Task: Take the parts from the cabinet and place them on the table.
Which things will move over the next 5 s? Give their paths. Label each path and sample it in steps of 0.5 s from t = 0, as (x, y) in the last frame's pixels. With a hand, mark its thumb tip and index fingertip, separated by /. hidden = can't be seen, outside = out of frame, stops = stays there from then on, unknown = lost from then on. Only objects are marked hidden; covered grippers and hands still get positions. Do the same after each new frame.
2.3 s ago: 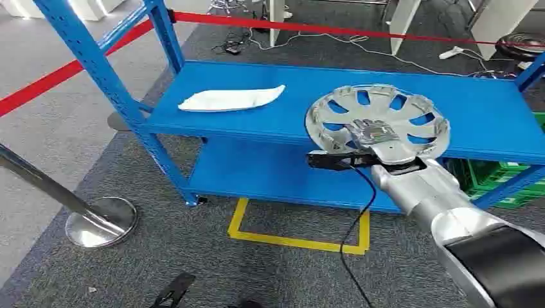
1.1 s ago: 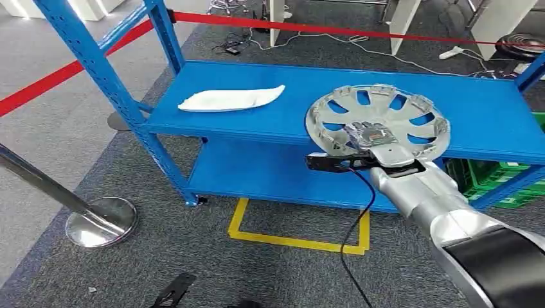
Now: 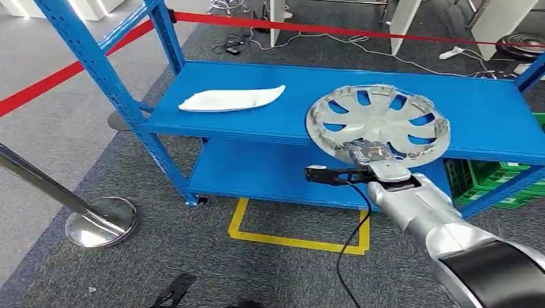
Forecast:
silver wheel cover: (377, 126) (374, 129) (372, 129) (371, 126) (366, 121) (344, 103) (327, 90) (313, 80) (301, 67) (315, 51) (335, 40)
right robot hand: (352, 163)/(345, 145) (354, 161)/(352, 146) (354, 158)/(353, 143) (352, 153)/(350, 137) (348, 143)/(347, 126) (340, 113)/(339, 94) (333, 97)/(333, 76) (328, 89)/(328, 67) (325, 80)/(326, 57) (344, 72)/(349, 48) (367, 70)/(374, 47)

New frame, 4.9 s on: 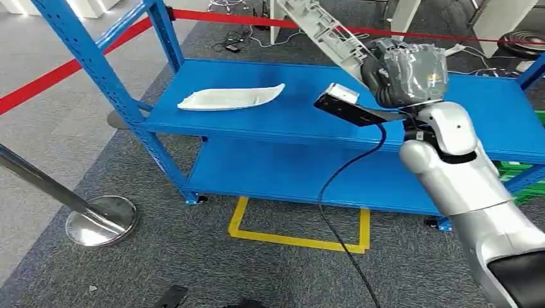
silver wheel cover: (335, 39) (337, 44) (341, 49) (347, 56) (351, 62) (354, 65) (355, 66) (359, 58) (371, 54) (377, 51) (366, 47)
right robot hand: (366, 69)/(373, 45) (370, 74)/(378, 53) (372, 77)/(381, 57) (373, 80)/(382, 59) (379, 85)/(384, 66) (382, 88)/(388, 70) (383, 89)/(391, 72) (388, 84)/(396, 66) (395, 81)/(403, 62) (401, 78)/(410, 59) (407, 79)/(417, 58)

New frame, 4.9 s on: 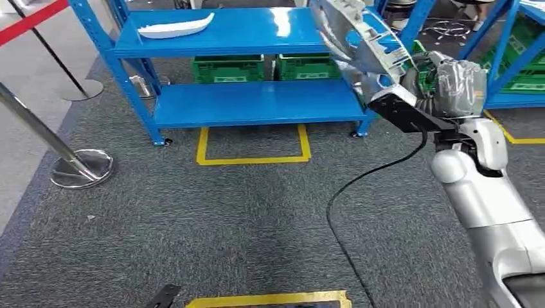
silver wheel cover: (366, 49) (369, 46) (376, 50) (441, 34) (446, 37) (485, 34) (478, 45) (507, 36) (502, 38) (487, 44) (471, 51)
right robot hand: (405, 79)/(416, 58) (415, 77)/(425, 56) (430, 72)/(440, 51) (465, 59)/(475, 34) (487, 53)/(498, 30) (504, 55)/(514, 30) (518, 58)/(529, 34) (528, 57)/(538, 33) (522, 59)/(532, 35) (511, 62)/(523, 38) (501, 65)/(513, 41)

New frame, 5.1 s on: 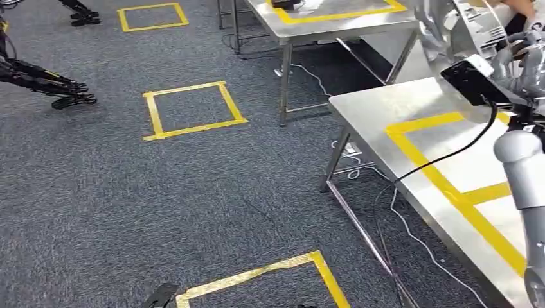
silver wheel cover: (468, 52) (475, 43) (475, 38) (450, 47) (424, 56) (431, 52) (434, 57) (435, 60) (398, 56) (331, 63) (253, 80)
right robot hand: (499, 66)/(511, 42) (499, 61)/(511, 39) (496, 59)/(508, 38) (477, 66)/(488, 45) (458, 72)/(469, 51) (456, 68)/(466, 47) (451, 69)/(461, 49) (451, 70)/(462, 51) (427, 73)/(435, 53) (374, 80)/(377, 59) (298, 92)/(295, 71)

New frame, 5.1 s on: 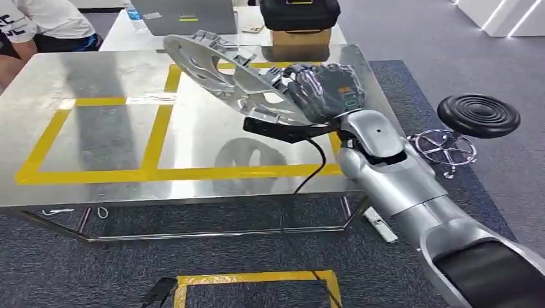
silver wheel cover: (243, 82) (256, 83) (234, 87) (231, 88) (223, 88) (220, 88) (245, 91) (281, 97) (296, 112) (300, 131) (302, 132)
right robot hand: (288, 94)/(284, 73) (280, 96)/(274, 75) (268, 97)/(261, 78) (259, 98)/(251, 79) (253, 99)/(246, 80) (253, 97)/(246, 78) (270, 98)/(264, 79) (292, 101)/(285, 79) (285, 110)/(268, 71) (275, 110)/(254, 71) (274, 113)/(254, 76)

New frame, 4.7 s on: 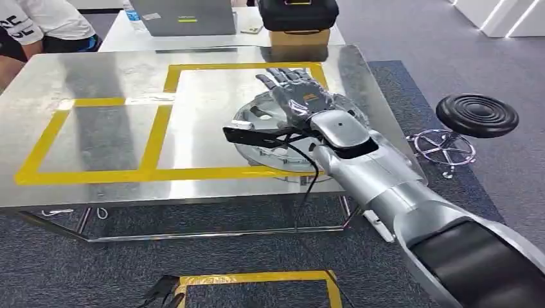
silver wheel cover: (302, 132) (302, 132) (296, 128) (275, 112) (292, 100) (290, 88) (295, 76) (280, 70) (240, 65) (181, 67) (118, 75)
right robot hand: (276, 112)/(256, 76) (272, 114)/(251, 76) (274, 119)/(254, 82) (270, 119)/(250, 82) (287, 113)/(269, 72) (309, 105)/(295, 68) (321, 106)/(310, 71) (345, 118)/(343, 84) (373, 153)/(380, 121) (387, 172)/(397, 144) outside

